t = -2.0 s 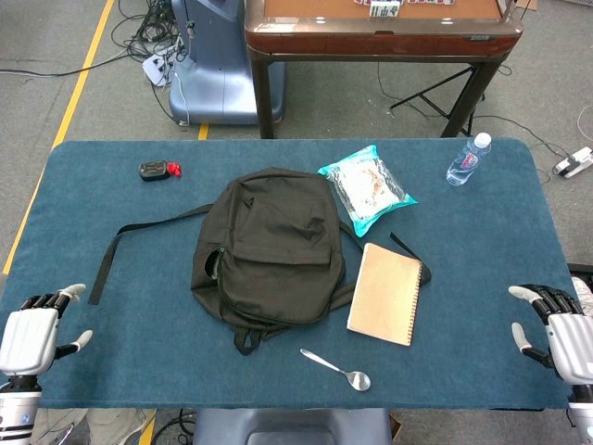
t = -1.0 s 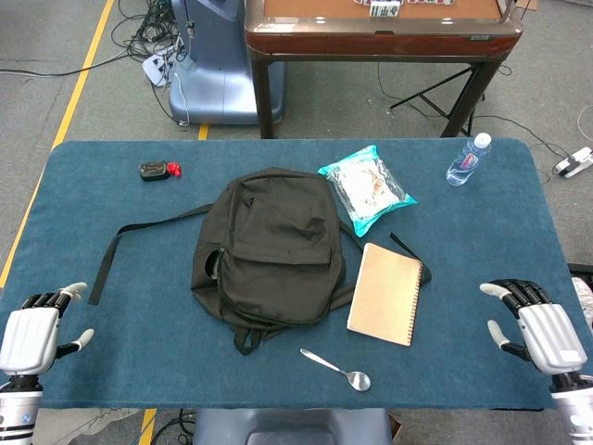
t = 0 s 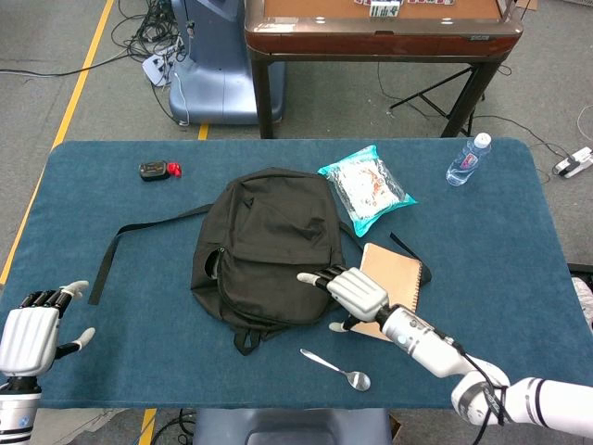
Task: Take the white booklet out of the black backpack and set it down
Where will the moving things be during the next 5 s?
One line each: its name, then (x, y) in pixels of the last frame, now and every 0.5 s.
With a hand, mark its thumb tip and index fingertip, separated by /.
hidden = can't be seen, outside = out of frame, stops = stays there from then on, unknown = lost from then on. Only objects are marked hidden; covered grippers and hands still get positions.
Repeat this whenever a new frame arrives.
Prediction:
left robot hand: (94, 329)/(87, 283) (93, 329)/(86, 283) (90, 329)/(84, 282) (96, 324)/(91, 278) (122, 313)/(122, 269) (132, 311)/(134, 267) (192, 307)/(204, 267) (267, 311)/(285, 281) (279, 294)/(295, 264) (278, 289)/(294, 257) (268, 300)/(289, 266)
right robot hand: (330, 326)/(298, 276) (304, 328)/(271, 282) (296, 312)/(270, 272) (290, 278)/(279, 268) (296, 258)/(288, 246) (300, 252)/(293, 241) (317, 224)/(313, 210) (316, 222)/(312, 210) (317, 217)/(314, 203) (319, 213)/(317, 199) (321, 213)/(320, 198)

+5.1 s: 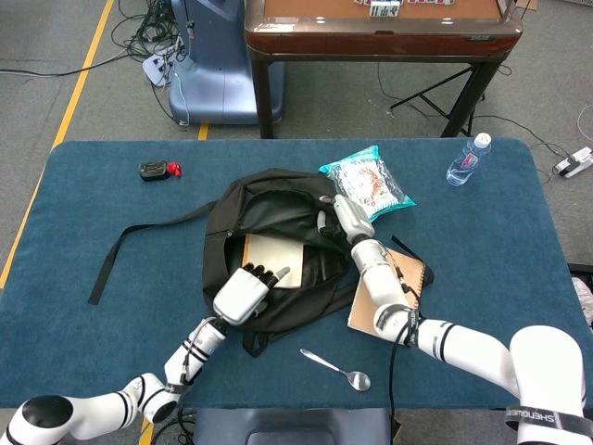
white booklet: (272, 255) (272, 255) (273, 253) (273, 253) (276, 246) (277, 240) (275, 234) (255, 229) (206, 217) (171, 198) (194, 216)
left robot hand: (267, 303)/(288, 269) (259, 282)/(279, 245) (261, 278)/(276, 248) (264, 284)/(284, 248) (265, 273)/(277, 240) (268, 254)/(274, 235) (266, 246)/(270, 231) (237, 237)/(240, 225) (178, 224)/(181, 212) (143, 206)/(145, 193) (173, 233)/(178, 207)
right robot hand: (322, 213)/(321, 198) (319, 215)/(317, 201) (319, 215)/(318, 201) (319, 216)/(318, 202) (320, 216)/(318, 202) (321, 215)/(319, 201) (323, 213)/(323, 199) (322, 217)/(322, 203) (310, 244)/(305, 218) (309, 273)/(298, 229) (345, 266)/(334, 220)

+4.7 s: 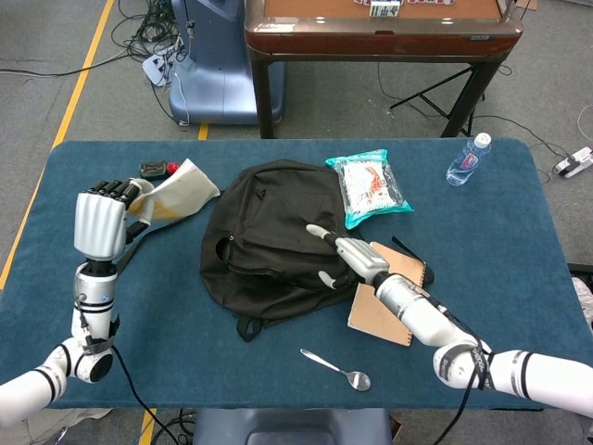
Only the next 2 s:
white booklet: (176, 195) (207, 230) (211, 256) (188, 271) (185, 282)
left robot hand: (150, 200)/(152, 187) (188, 254)/(195, 220) (181, 284)/(186, 237) (117, 288)/(111, 240) (91, 301)/(80, 253)
right robot hand: (320, 273)/(308, 227) (361, 262)/(352, 216) (408, 256)/(403, 207) (464, 268)/(462, 223) (499, 288)/(496, 248)

